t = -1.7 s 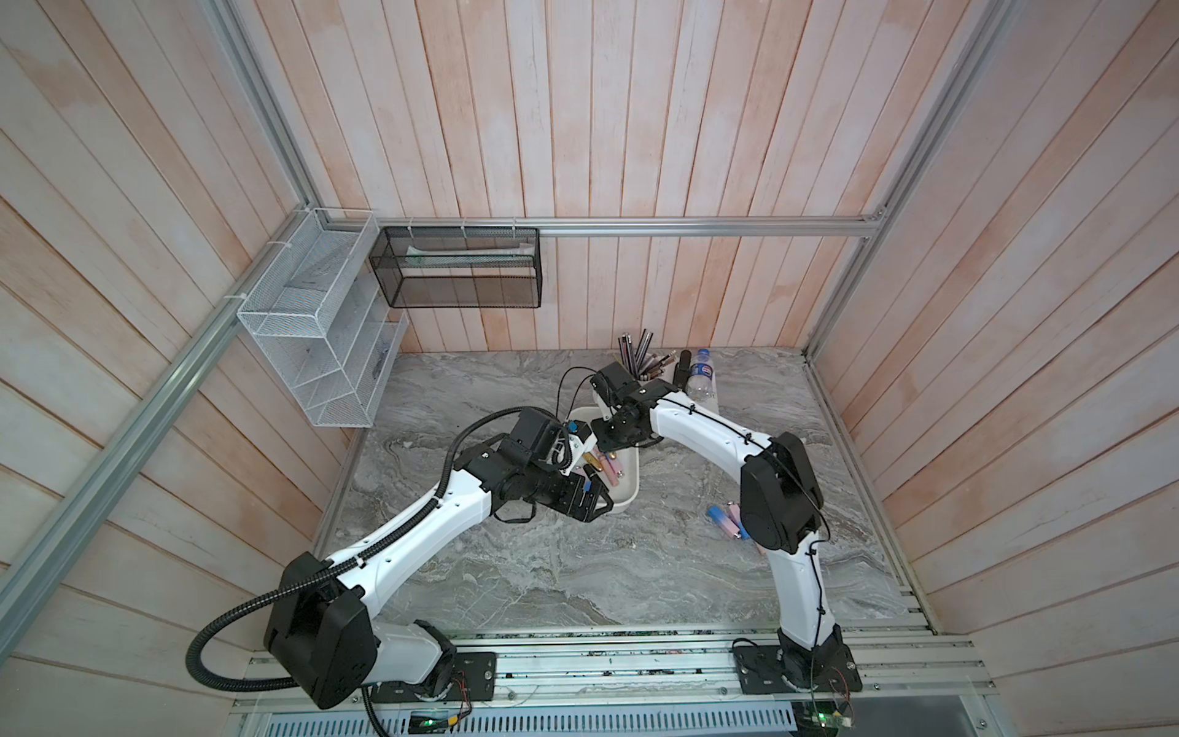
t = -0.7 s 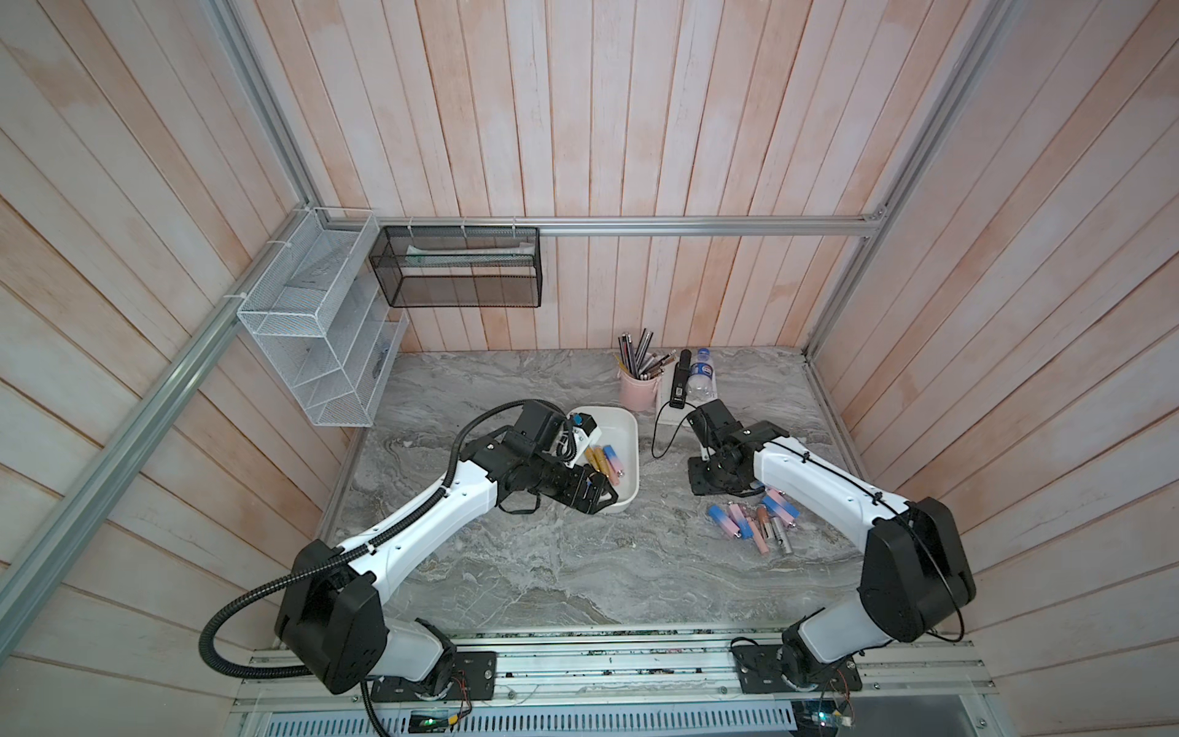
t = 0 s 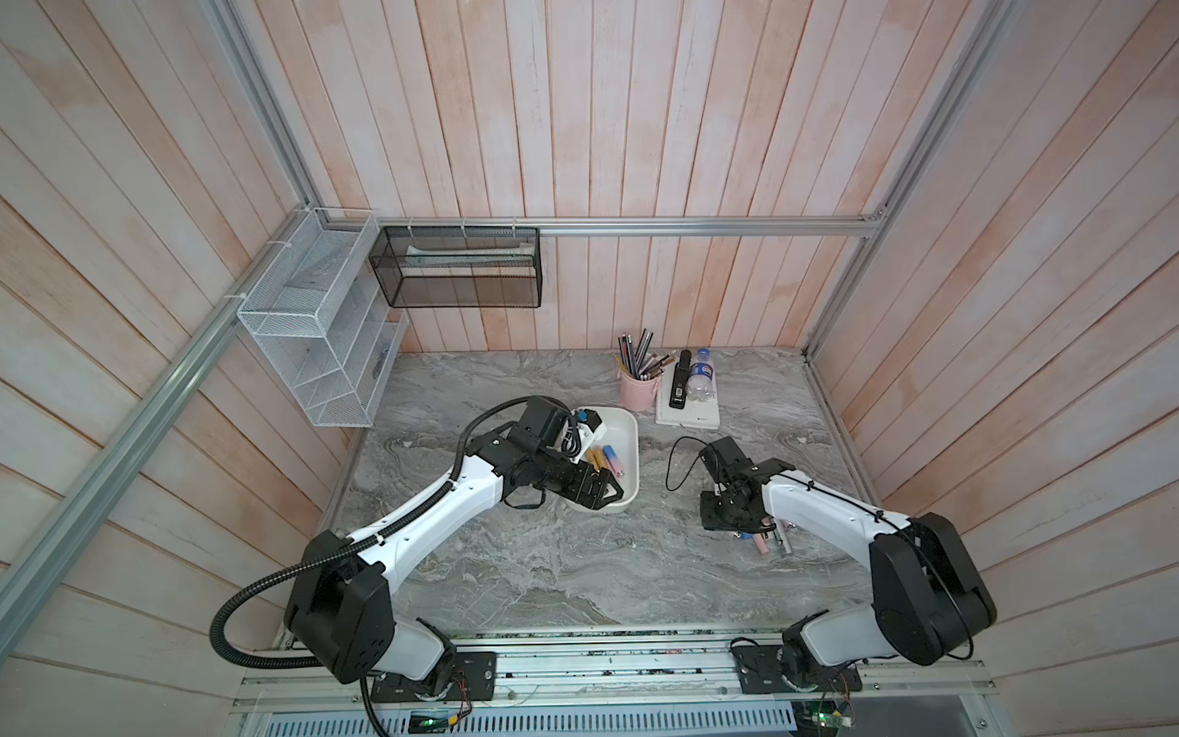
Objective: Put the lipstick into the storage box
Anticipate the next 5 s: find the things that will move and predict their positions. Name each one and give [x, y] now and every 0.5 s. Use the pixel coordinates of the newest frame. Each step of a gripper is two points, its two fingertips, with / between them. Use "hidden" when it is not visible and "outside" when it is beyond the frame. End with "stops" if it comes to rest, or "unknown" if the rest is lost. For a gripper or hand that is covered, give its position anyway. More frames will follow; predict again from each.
pink and blue lipstick: hidden [722, 523] [714, 515] [680, 479] hidden hidden [610, 468] [610, 468] hidden hidden hidden
pink and blue lipstick: [741, 521] [741, 521] [741, 521] [741, 521] [741, 521] [741, 521] [741, 521] [740, 522] [738, 523] [736, 522] [701, 477]
robot's left gripper: [586, 481]/[621, 495] [586, 481]/[621, 496] [586, 480]/[622, 493] [578, 472]/[615, 486] [552, 459]/[592, 468] [546, 459]/[587, 469] [568, 464]/[605, 470] [621, 461]/[655, 472] [621, 454]/[656, 466] [618, 452]/[653, 466] [595, 446]/[632, 458]
robot's right gripper: [708, 521]/[727, 522] [708, 516]/[728, 518] [708, 523]/[718, 524] [677, 469]/[687, 469] [610, 455]/[619, 453] [605, 456]/[621, 453] [716, 477]/[733, 480] [726, 516]/[743, 520] [730, 514]/[746, 519] [732, 518]/[741, 521] [701, 464]/[710, 466]

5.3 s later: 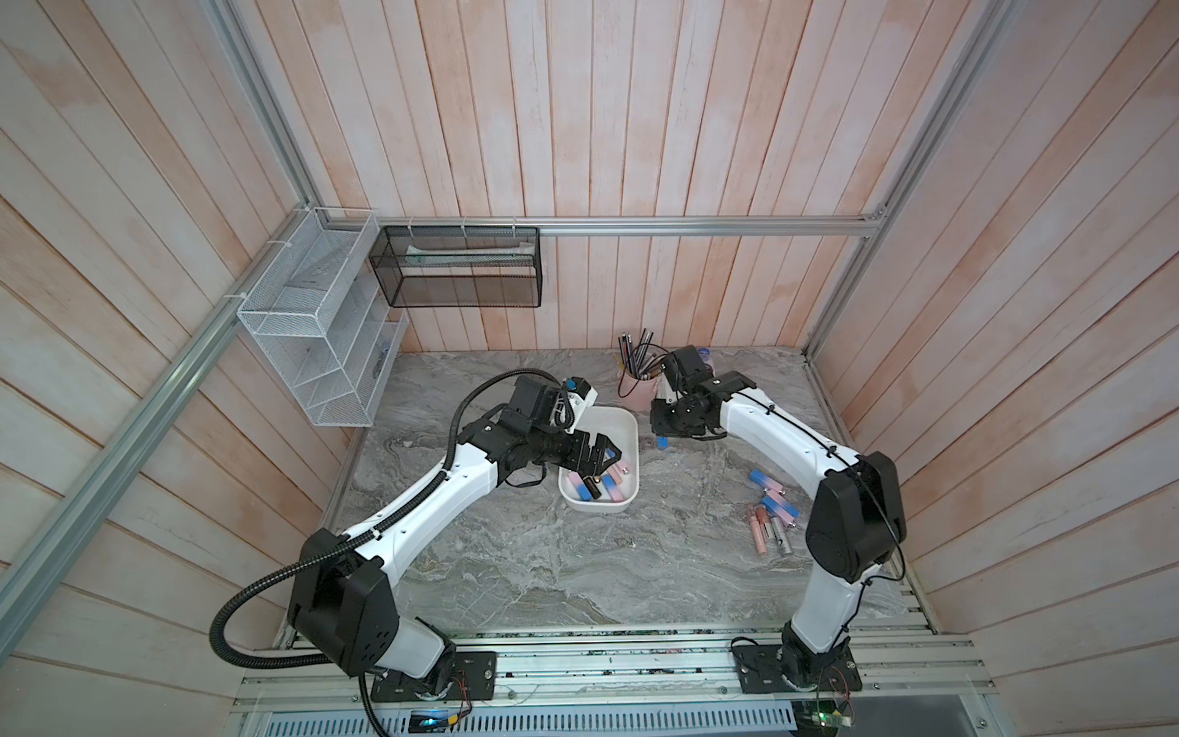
pink and blue lipstick: [661, 433] [620, 440] [621, 455] stops
coral pink lip gloss: [757, 534] [757, 534] [757, 534] [757, 534] [759, 534] [765, 532] [770, 532] [769, 533] [759, 533] [742, 527] [710, 488]
robot's right gripper: [654, 427]/[663, 427] [594, 444]/[602, 443] [605, 444]/[619, 442] [713, 495]/[728, 497] [736, 521]/[751, 526] [742, 523]/[757, 528] [752, 521]/[767, 525] [753, 519]/[768, 523] [749, 521]/[764, 525] [742, 522]/[750, 524] [709, 473]/[716, 475]

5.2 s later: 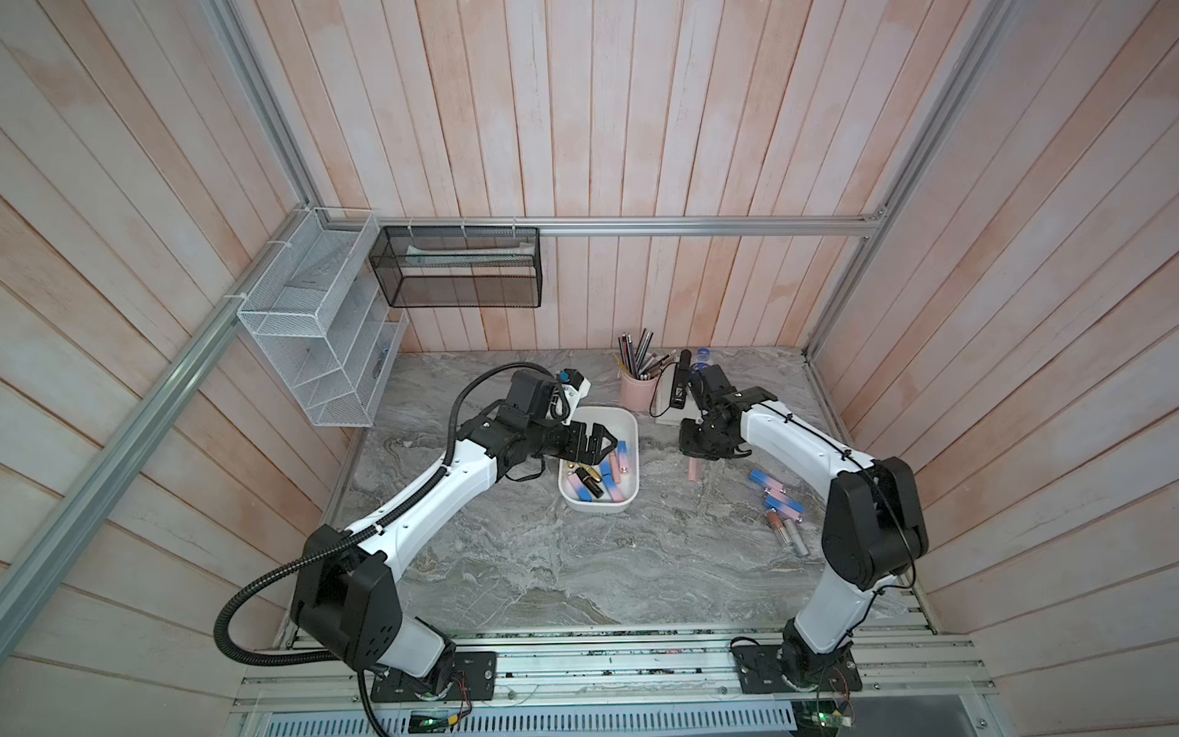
coral pink lip gloss: [693, 462] [633, 451] [613, 460] stops
robot's right gripper: [687, 450]/[694, 452] [614, 437]/[620, 437] [597, 452]/[606, 452] [673, 446]/[686, 446] [768, 499]/[786, 506] [763, 512]/[780, 520] [762, 518]/[778, 525] [766, 508]/[784, 515] [788, 515]/[806, 525] [775, 517]/[793, 528] [747, 524]/[768, 535]

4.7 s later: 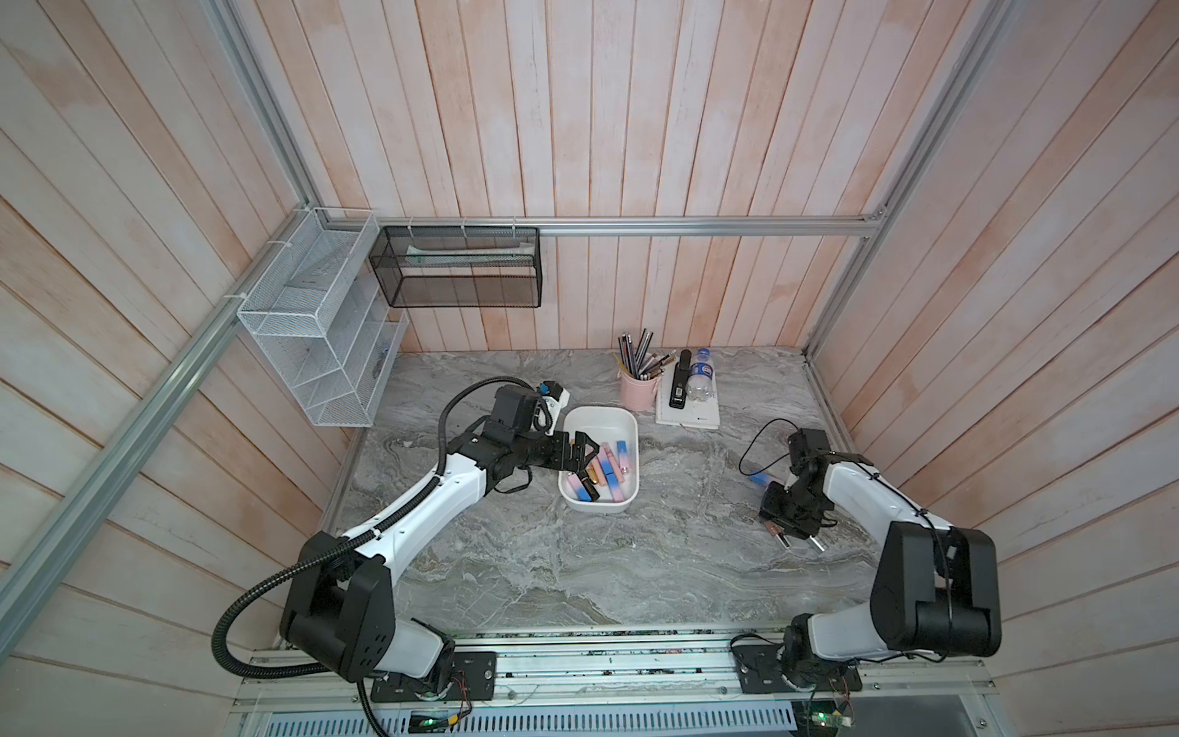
white storage box: [601, 459] [601, 459] [601, 459] [601, 459] [601, 459] [605, 459] [625, 460] stops
pink and blue lipstick: [623, 457] [623, 457] [623, 457] [623, 457] [623, 457] [627, 458] [652, 465] [661, 468] stops
coral pink lip gloss: [613, 466] [613, 466] [613, 466] [613, 466] [613, 466] [618, 467] [641, 469] stops
dark red lip gloss with clear cap: [777, 534] [748, 536] [718, 501] [652, 442] [613, 434] [613, 440] hidden hidden hidden hidden hidden
robot's left gripper: [560, 444]/[597, 449] [557, 443]/[595, 448] [553, 441]/[591, 446] [557, 433]/[593, 440] [586, 450]/[612, 465] [599, 462]/[624, 480] [641, 476]/[667, 493] stops
robot's right gripper: [762, 520]/[782, 532] [743, 526]/[755, 532] [712, 492]/[722, 495] [646, 418]/[655, 420] [603, 429]/[611, 430] [612, 435]/[627, 437] [771, 479]/[794, 489] [790, 528]/[816, 542] [791, 526]/[816, 540] [783, 521]/[803, 533] [772, 510]/[792, 522]

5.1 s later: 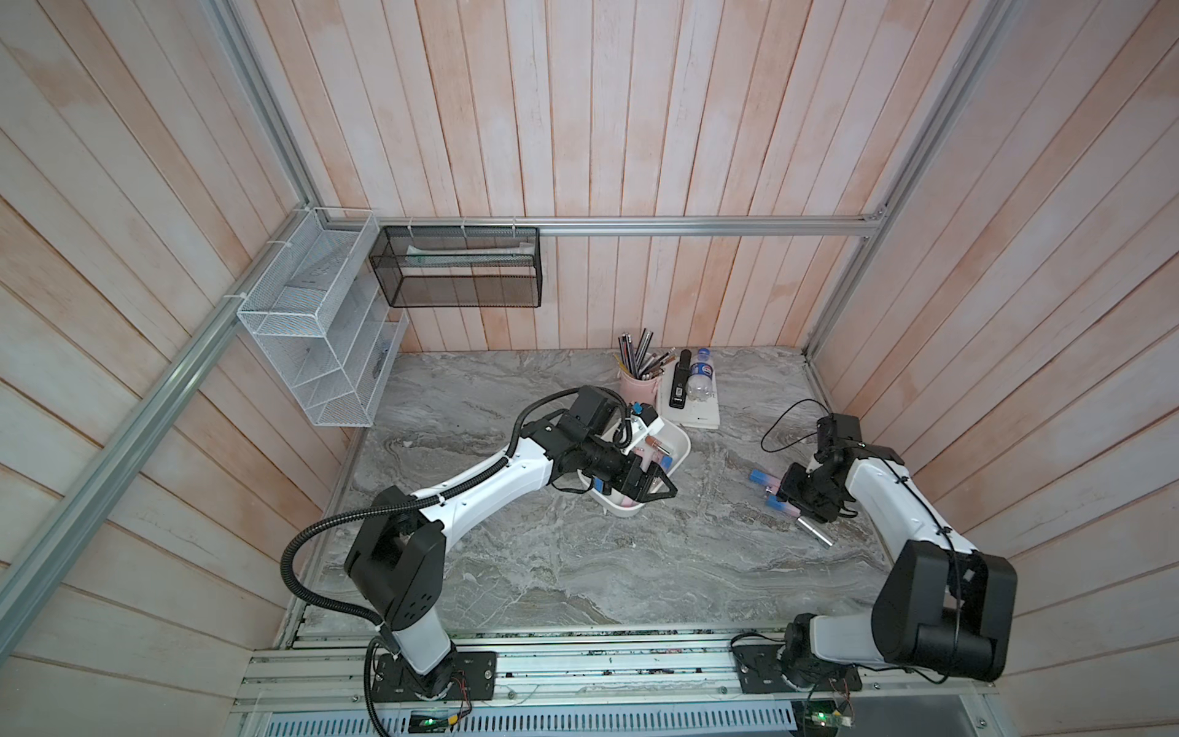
silver lipstick: [814, 532] [814, 532] [814, 532] [814, 529] [816, 527] [817, 527] [819, 530] [817, 534] [806, 515] [756, 484] [693, 453]
robot's left gripper: [646, 477]/[675, 493] [707, 453]/[738, 475] [691, 467]/[727, 485] [686, 468]/[722, 486] [676, 481]/[711, 499] [666, 473]/[701, 489] [663, 469]/[698, 484] [663, 469]/[698, 483] [656, 473]/[690, 487] [607, 451]/[643, 462] [572, 448]/[608, 458]
robot's right gripper: [780, 498]/[801, 511] [846, 501]/[864, 525] [827, 518]/[836, 543] [819, 517]/[826, 542] [814, 523]/[820, 548] [815, 525]/[819, 543] [814, 526]/[817, 538] [806, 532]/[810, 543] [800, 509]/[805, 519] [755, 480]/[761, 488] [666, 443]/[674, 450]

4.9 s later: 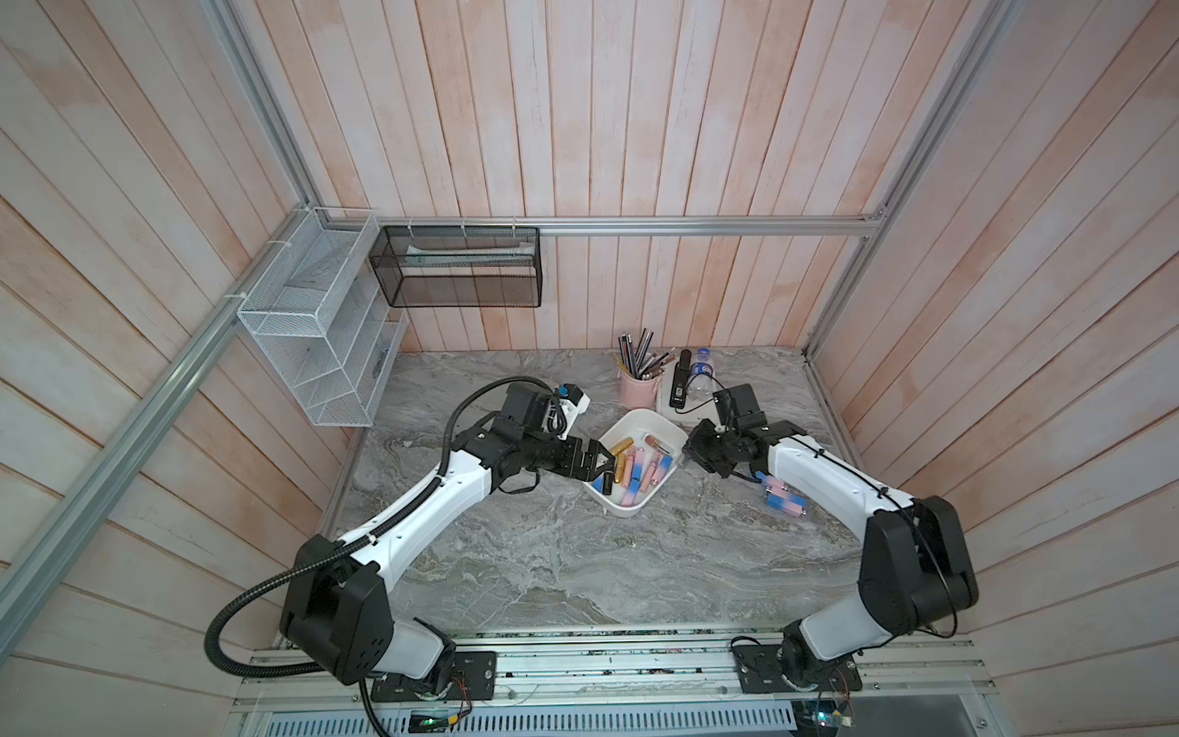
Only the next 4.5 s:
silver lipstick: [693, 453] hidden [660, 444] stops
robot's right gripper: [684, 448]/[691, 455] [631, 443]/[639, 450] [669, 404]/[687, 413] [761, 455]/[783, 462] [756, 481]/[780, 485] [757, 475]/[784, 479] [755, 466]/[781, 470] [756, 477]/[783, 481] [758, 486]/[785, 489] [760, 474]/[787, 476]

